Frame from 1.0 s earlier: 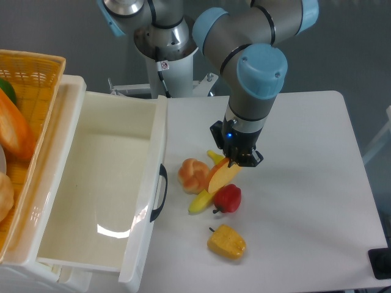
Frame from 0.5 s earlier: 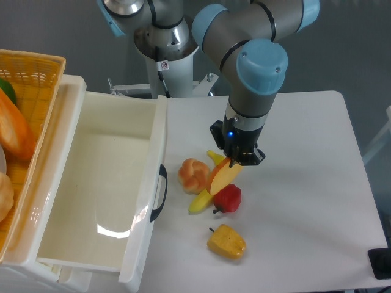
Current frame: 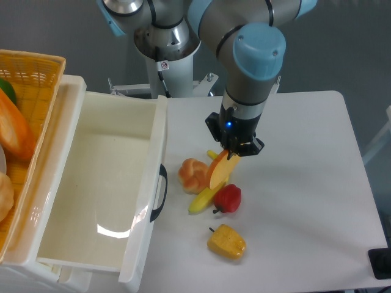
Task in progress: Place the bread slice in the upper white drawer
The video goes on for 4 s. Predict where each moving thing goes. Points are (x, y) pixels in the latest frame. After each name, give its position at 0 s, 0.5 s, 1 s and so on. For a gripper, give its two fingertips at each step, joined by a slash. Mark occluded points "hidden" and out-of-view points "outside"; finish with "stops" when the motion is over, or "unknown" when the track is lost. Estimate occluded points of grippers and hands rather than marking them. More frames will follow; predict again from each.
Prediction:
orange-crusted bread slice: (222, 168) (212, 157) (195, 143) (165, 133) (128, 133) (105, 140) (103, 148) (113, 188) (120, 212)
gripper: (229, 155)/(229, 155) (219, 147)/(219, 147) (200, 128)/(200, 128) (169, 114)/(169, 114) (129, 120)/(129, 120) (109, 128)/(108, 127) (107, 135)/(103, 133) (126, 145)/(91, 132) (137, 144)/(97, 130)

